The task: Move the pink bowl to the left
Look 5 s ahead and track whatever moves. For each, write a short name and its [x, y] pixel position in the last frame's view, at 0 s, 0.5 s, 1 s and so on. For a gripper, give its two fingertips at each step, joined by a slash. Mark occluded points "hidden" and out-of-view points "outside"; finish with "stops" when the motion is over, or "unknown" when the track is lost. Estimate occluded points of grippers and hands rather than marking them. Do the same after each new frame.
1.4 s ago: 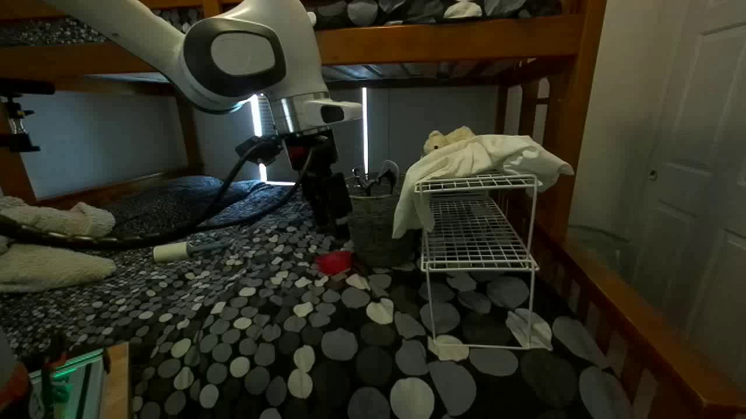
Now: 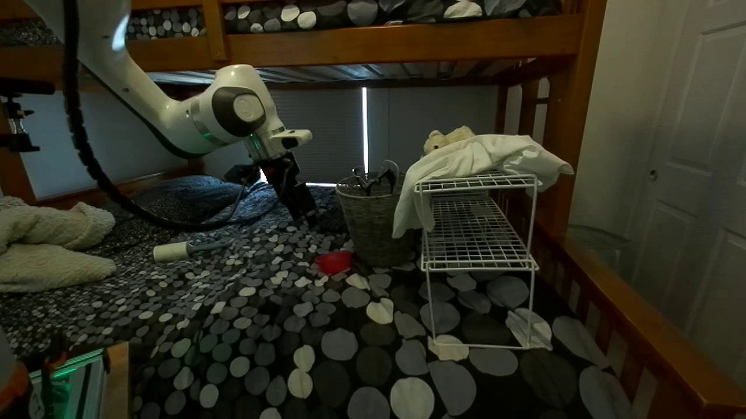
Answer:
pink bowl: [335, 262] [335, 262] [335, 262] [335, 262] [335, 262] [335, 262] [334, 260] [314, 233] [290, 209] [262, 204] [225, 205]
gripper: [314, 224]/[298, 220] [327, 224]/[315, 221] [329, 230]/[318, 227] [319, 244]/[317, 239] [324, 259]/[326, 252] [330, 269]/[333, 264] [334, 266]/[334, 265] [321, 233]/[321, 233] [291, 210]/[290, 210] [278, 203]/[277, 203] [238, 204]/[237, 204]

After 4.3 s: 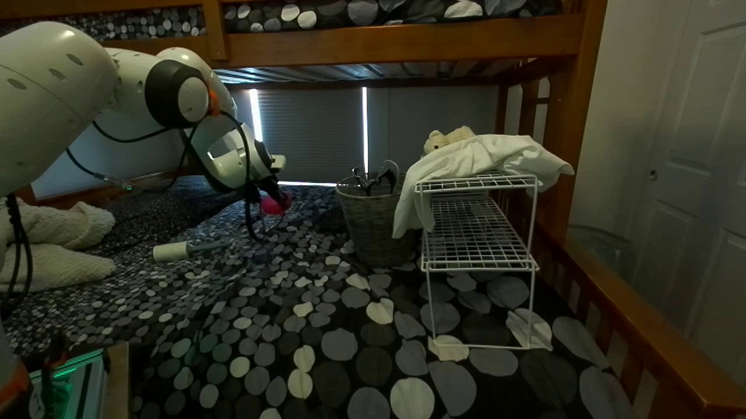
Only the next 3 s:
pink bowl: [275, 204] [237, 204] [212, 209] [212, 215] [214, 221] [215, 233] [220, 237]
gripper: [285, 208]/[285, 208] [251, 202]/[250, 201] [225, 214]/[224, 214] [231, 221]/[230, 220] [233, 225]/[232, 225] [233, 231]/[232, 230] [240, 228]/[228, 228]

